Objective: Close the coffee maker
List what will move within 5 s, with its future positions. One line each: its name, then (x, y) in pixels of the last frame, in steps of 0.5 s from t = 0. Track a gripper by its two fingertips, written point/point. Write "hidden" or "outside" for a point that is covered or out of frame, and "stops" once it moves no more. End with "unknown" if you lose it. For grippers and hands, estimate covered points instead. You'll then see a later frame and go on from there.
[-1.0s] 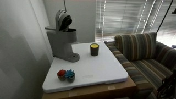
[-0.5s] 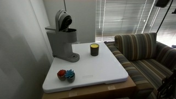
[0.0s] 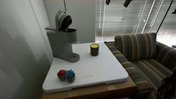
gripper: (124, 5)/(107, 2) (118, 5)/(102, 2) outside (93, 9)/(81, 6) (91, 10)/(77, 6) (86, 3)/outside (75, 6)/(63, 2) (63, 2)/outside (57, 5)/(57, 5) (63, 12)/(63, 11) (67, 16)/(67, 16)

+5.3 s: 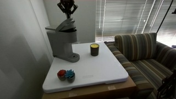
gray coffee maker lid: (66, 25) (66, 27) (67, 27) (67, 27) (67, 27) (67, 28) stops
gripper: (69, 19)/(69, 19) (71, 22)/(71, 22) (71, 21)/(71, 21) (72, 9)/(72, 9) (74, 11)/(74, 11) (74, 22)/(74, 22) (75, 24)/(75, 24) (77, 31)/(77, 31) (77, 30)/(76, 30) (74, 18)/(74, 18) (72, 10)/(71, 10)

